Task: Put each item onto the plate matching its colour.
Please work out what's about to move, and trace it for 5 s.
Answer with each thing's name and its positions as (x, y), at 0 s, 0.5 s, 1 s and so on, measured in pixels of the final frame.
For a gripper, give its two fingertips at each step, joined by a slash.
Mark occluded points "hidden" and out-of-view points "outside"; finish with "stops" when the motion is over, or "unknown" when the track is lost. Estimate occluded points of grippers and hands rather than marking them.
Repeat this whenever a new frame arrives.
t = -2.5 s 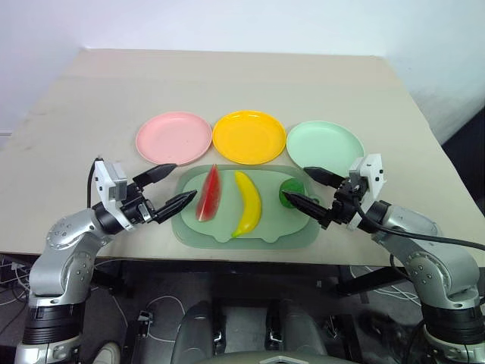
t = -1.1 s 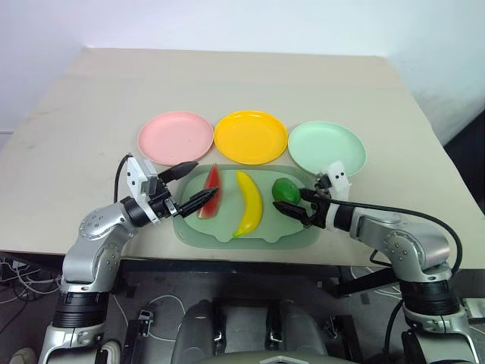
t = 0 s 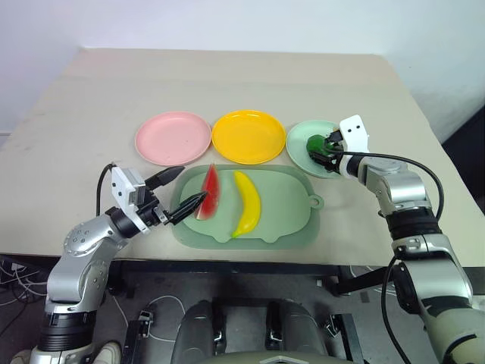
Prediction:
green lime: (319, 147) (326, 145) (333, 143) (333, 143) (333, 143) (333, 143) (333, 143) hidden hidden hidden hidden
yellow banana: (249, 204) (249, 204) (249, 204) (249, 204) (252, 202) (259, 198) (251, 155) (246, 138) (249, 138) stops
left gripper: (185, 168)/(208, 193) (184, 168)/(207, 193) (187, 165)/(209, 190) (191, 163)/(212, 187) (193, 164)/(214, 188) (192, 164)/(212, 188) (189, 163)/(211, 187) (185, 164)/(208, 187) (183, 165)/(206, 189) (180, 167)/(205, 190) (176, 162)/(204, 181)
right gripper: (309, 154)/(324, 140) (312, 146)/(330, 132) (267, 167)/(293, 155) (246, 197)/(272, 185) (240, 199)/(263, 187) (248, 197)/(264, 185) (243, 155)/(259, 143) (235, 129)/(252, 118) (229, 110)/(250, 100) (227, 110)/(249, 96) (240, 138)/(260, 120)

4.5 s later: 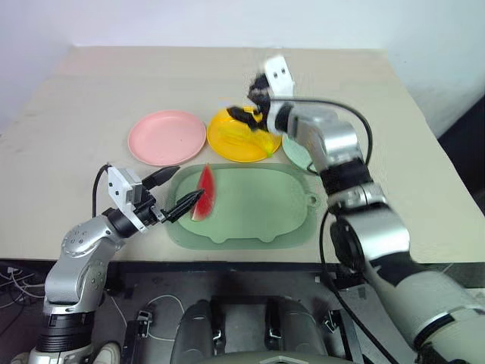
watermelon slice: (209, 194) (209, 194) (209, 194) (209, 194) (209, 194) (208, 195) (200, 198) (196, 158) (173, 124) (178, 127) (184, 132)
left gripper: (180, 167)/(205, 190) (176, 162)/(204, 181) (171, 157)/(203, 172) (189, 156)/(220, 170) (189, 171)/(222, 181) (192, 186)/(222, 190) (192, 192)/(215, 195) (187, 154)/(210, 154) (162, 121)/(181, 118) (154, 127)/(192, 124) (162, 133)/(202, 131)
right gripper: (227, 110)/(249, 96) (240, 138)/(260, 120) (253, 166)/(272, 145) (267, 165)/(286, 146) (265, 176)/(283, 151) (266, 178)/(284, 154) (265, 180)/(283, 156) (265, 171)/(283, 148) (259, 168)/(276, 143) (262, 168)/(279, 144) (266, 166)/(284, 144)

